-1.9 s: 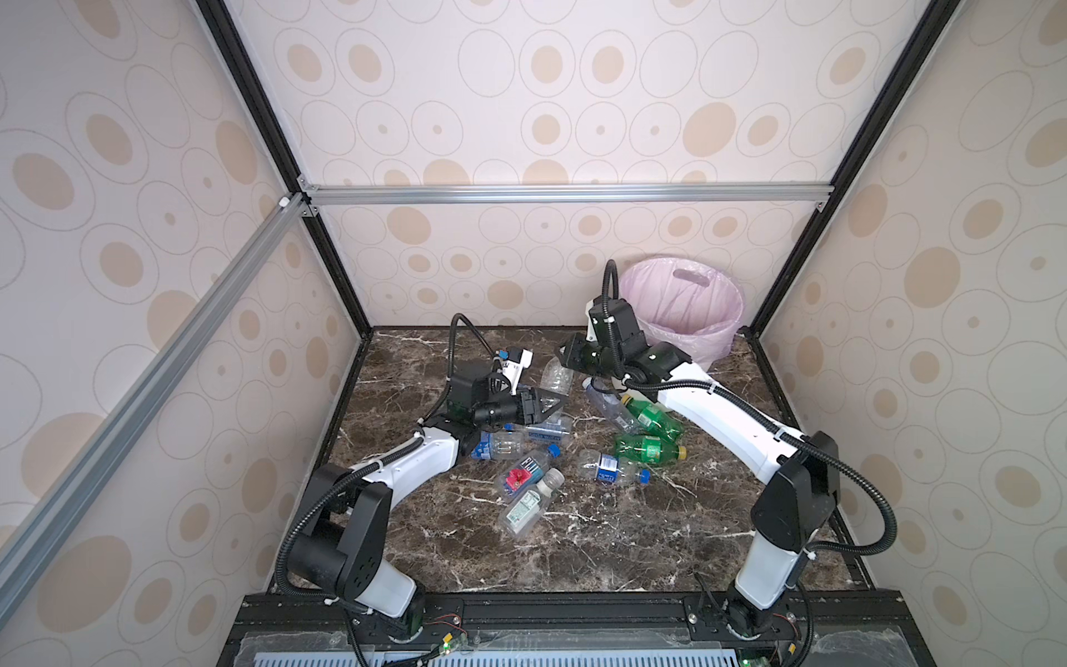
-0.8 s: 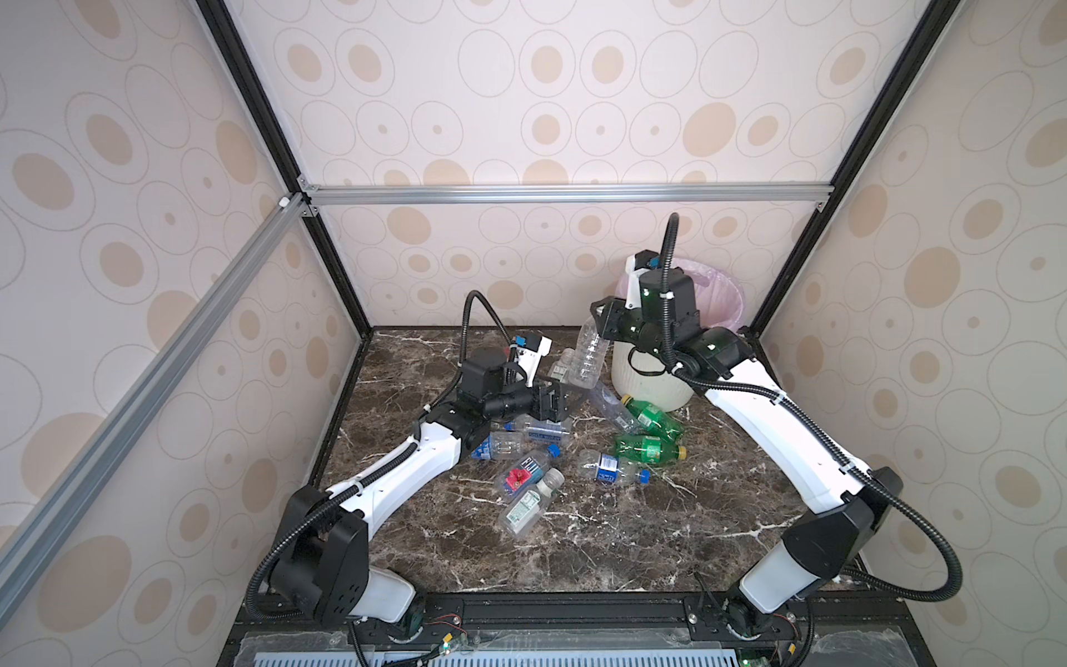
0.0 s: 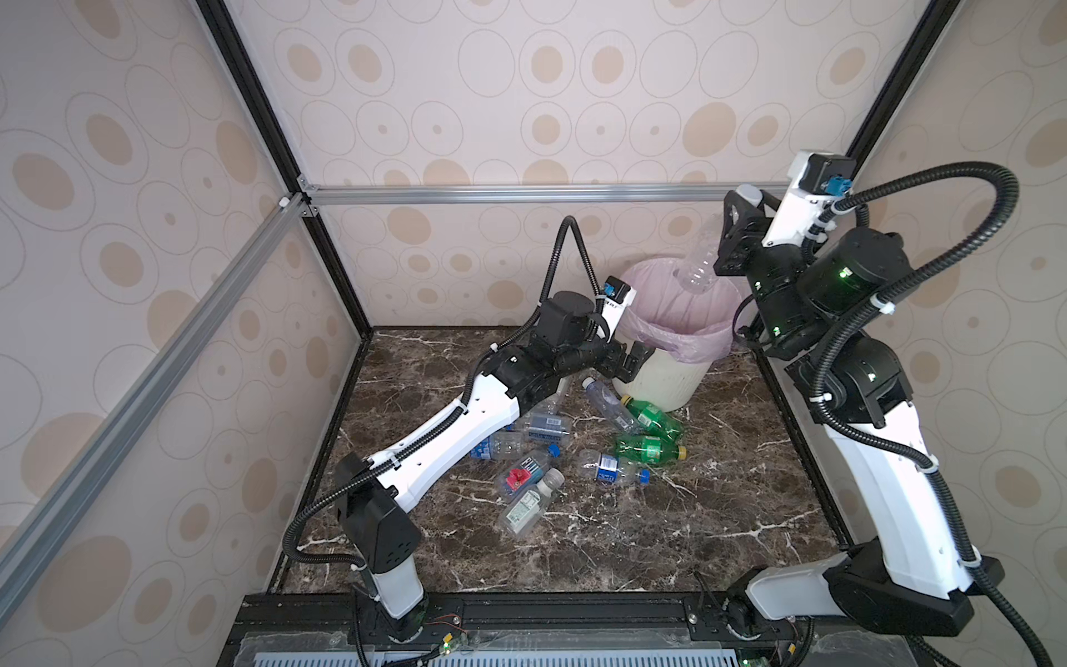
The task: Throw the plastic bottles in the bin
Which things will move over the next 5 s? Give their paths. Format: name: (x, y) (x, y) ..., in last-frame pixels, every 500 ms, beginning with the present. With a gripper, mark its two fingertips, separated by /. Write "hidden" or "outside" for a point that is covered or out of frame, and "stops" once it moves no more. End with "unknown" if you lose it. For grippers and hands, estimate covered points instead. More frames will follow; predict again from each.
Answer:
clear unlabeled bottle: (705, 260) (679, 293) hidden hidden hidden hidden hidden hidden hidden hidden hidden
blue-label bottle with white cap: (495, 445) (495, 445) (495, 445) (495, 445) (495, 445) (495, 445) (495, 445) (495, 446) (494, 444) (492, 433) (510, 398)
left gripper: (654, 349)/(635, 379) (637, 342)/(624, 374) (610, 357)/(600, 387) (539, 378)/(535, 406) (493, 410)/(485, 434) (478, 430)/(465, 459) (483, 434)/(470, 462) (483, 434)/(469, 459) (481, 430)/(469, 453) (480, 418)/(471, 437) (497, 376)/(489, 396)
right gripper: (730, 203)/(720, 263) (685, 235)/(677, 268) (677, 239)/(671, 273) (606, 315)/(611, 345) (555, 390)/(567, 417) (542, 415)/(554, 444) (537, 420)/(549, 449) (532, 426)/(544, 456) (528, 429)/(540, 459) (523, 429)/(536, 459) (531, 419)/(545, 447)

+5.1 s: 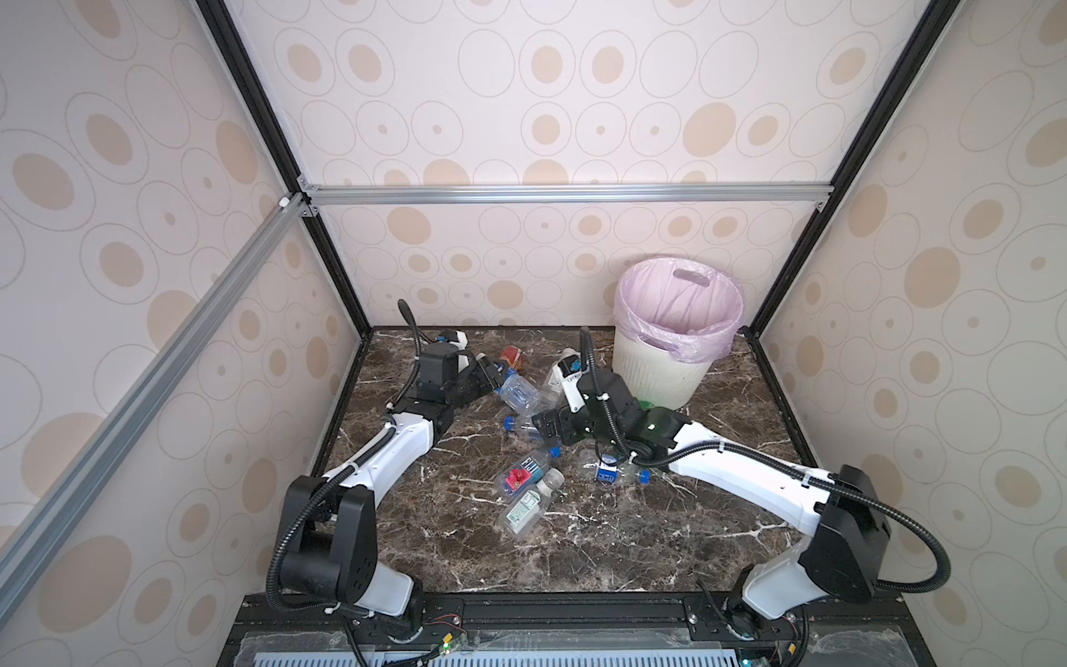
blue-label bottle with white cap: (515, 390) (533, 385) (535, 385) (538, 384) (556, 369) (610, 318) (694, 256) (720, 218) hidden hidden hidden
left gripper: (502, 367)/(493, 387) (533, 369)/(523, 390) (534, 369)/(522, 392) (531, 366)/(521, 392) (514, 363)/(519, 387) (552, 366)/(553, 393) (645, 361)/(627, 396) (657, 358)/(636, 397) (650, 365)/(629, 403) (634, 373)/(615, 408) (589, 401)/(581, 431)
right gripper: (533, 417)/(547, 444) (540, 407)/(555, 434) (532, 410)/(549, 433) (534, 409)/(551, 431) (553, 396)/(567, 420) (605, 348)/(617, 379) (672, 297)/(685, 343) (692, 260)/(692, 301) (677, 279)/(672, 317) (670, 294)/(667, 331) (636, 354)/(641, 388)

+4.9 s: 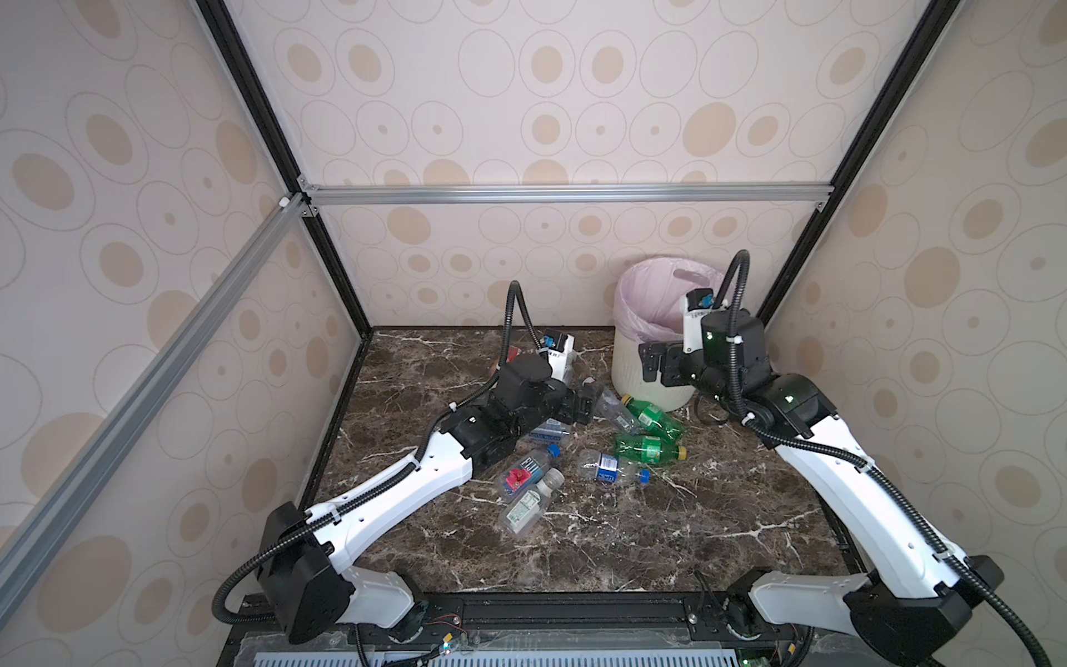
clear bottle with white-green label: (532, 502) (532, 502) (532, 502) (532, 502) (532, 496) (532, 488) (548, 469) (566, 450) (576, 445) (586, 436) (607, 408)
left gripper: (595, 392)/(587, 422) (549, 460)/(540, 490) (544, 492)/(532, 522) (544, 498)/(532, 527) (544, 498)/(532, 526) (545, 494)/(533, 521) (558, 480)/(544, 508) (575, 462)/(558, 491) (589, 447)/(569, 477) (596, 439)/(575, 471) (612, 417)/(593, 448)
right gripper: (640, 345)/(645, 380) (609, 409)/(617, 440) (597, 439)/(607, 470) (597, 445)/(607, 475) (598, 443)/(606, 473) (600, 436)/(605, 468) (599, 428)/(602, 460) (595, 415)/(597, 447) (587, 402)/(592, 430) (591, 393)/(598, 420) (615, 361)/(621, 390)

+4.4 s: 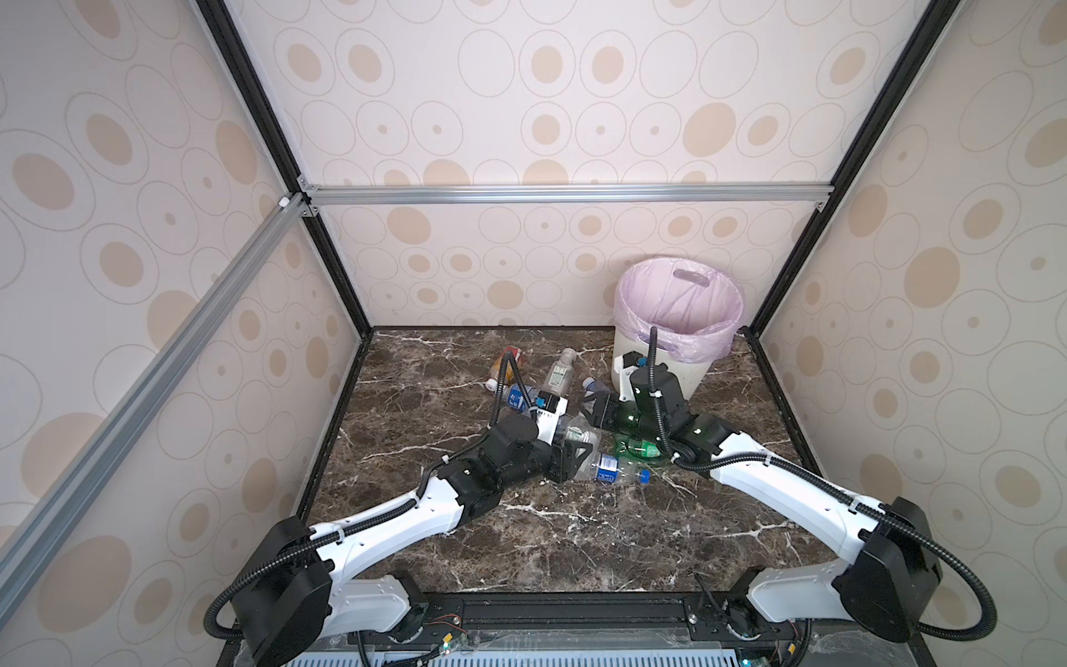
clear bottle with white-green label: (580, 444) (602, 416) (623, 388) (649, 352) (687, 283) (683, 282) hidden hidden hidden hidden hidden
left gripper: (592, 445)/(570, 477) (608, 423)/(588, 454) (624, 401)/(606, 432) (643, 376)/(625, 408) (656, 357)/(635, 393) (647, 370)/(626, 404) (636, 382)/(616, 416) (590, 377)/(579, 405) (551, 421)/(543, 450) (531, 451)/(525, 481) (528, 462)/(521, 491)
right gripper: (585, 402)/(592, 429) (608, 369)/(615, 398) (632, 337)/(638, 368) (659, 298)/(664, 335) (705, 230)/(695, 274) (698, 218)/(683, 256) (677, 240)/(665, 275) (665, 270)/(655, 307) (613, 350)/(614, 385) (588, 391)/(593, 426) (583, 400)/(586, 434)

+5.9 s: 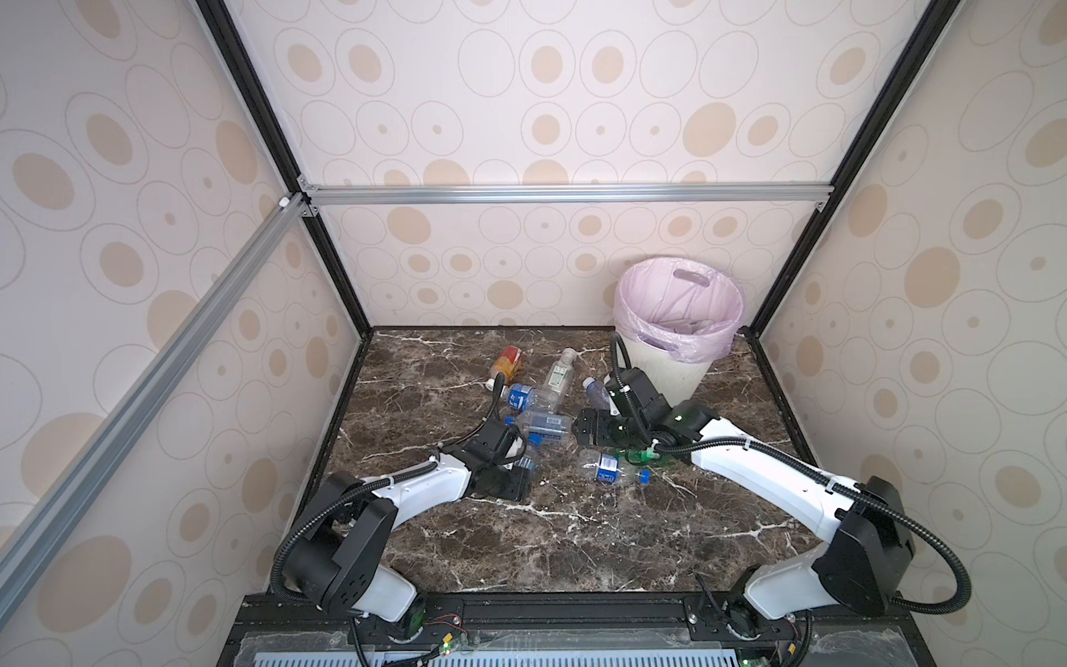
blue-capped bottle with red flower label: (518, 467) (528, 448) (539, 429) (563, 409) (572, 409) (582, 394) (593, 376) (657, 308) (735, 228) hidden (655, 313)
left gripper: (530, 472)/(522, 500) (537, 459)/(527, 488) (544, 447)/(532, 475) (567, 430)/(552, 458) (571, 429)/(557, 459) (572, 426)/(560, 456) (573, 423)/(562, 453) (615, 383)/(597, 416) (667, 333)/(642, 372) (657, 347)/(635, 382) (652, 359)/(630, 394)
right gripper: (579, 412)/(580, 445) (580, 404)/(580, 436) (582, 395)/(580, 427) (570, 390)/(575, 418) (568, 391)/(576, 416) (577, 376)/(585, 402) (588, 359)/(596, 385) (649, 296)/(652, 337) (724, 222)/(719, 280) (662, 255)/(655, 290) (685, 243)/(675, 282)

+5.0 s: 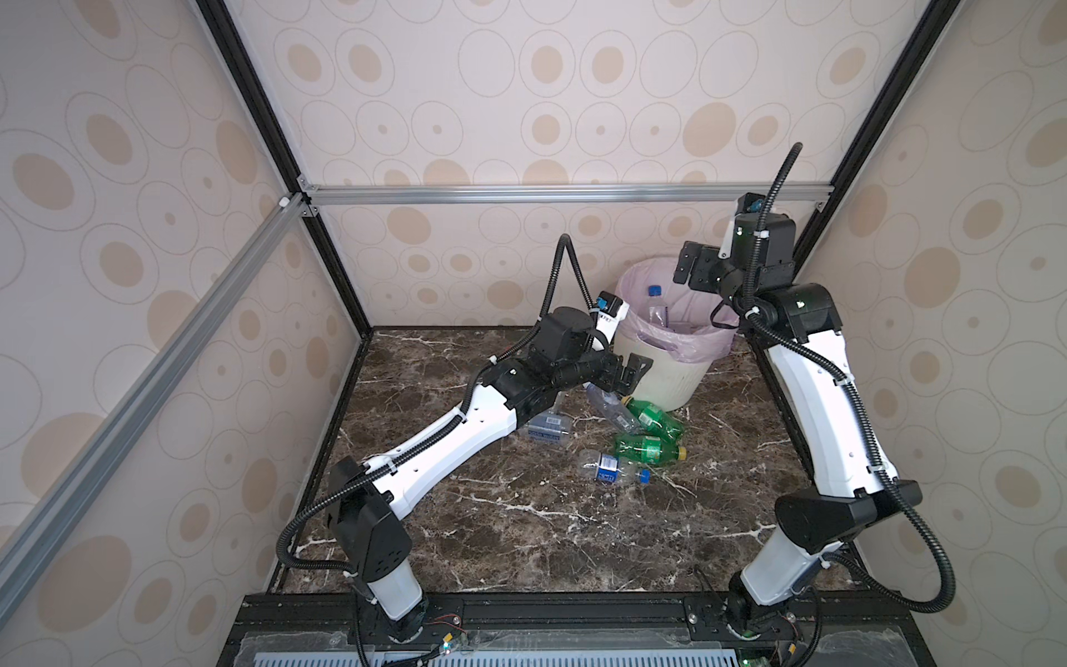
blue-capped bottle with pale blue label: (540, 427) (540, 427) (540, 427) (540, 427) (540, 427) (540, 427) (540, 427) (533, 439) (527, 449) (529, 453) (532, 457)
left gripper: (652, 359)/(630, 394) (606, 359)/(594, 389) (560, 359)/(557, 385) (540, 375)/(534, 399) (539, 397)/(521, 421) (537, 405)/(514, 434) (536, 409)/(511, 440) (528, 420)/(508, 446) (523, 429)/(505, 450) (527, 431)/(508, 449) (532, 434)/(510, 449)
right gripper: (685, 243)/(675, 282) (661, 284)/(656, 321) (637, 325)/(637, 360) (594, 379)/(601, 411) (587, 395)/(595, 428) (587, 399)/(595, 432) (587, 400)/(594, 434) (588, 403)/(594, 436) stops

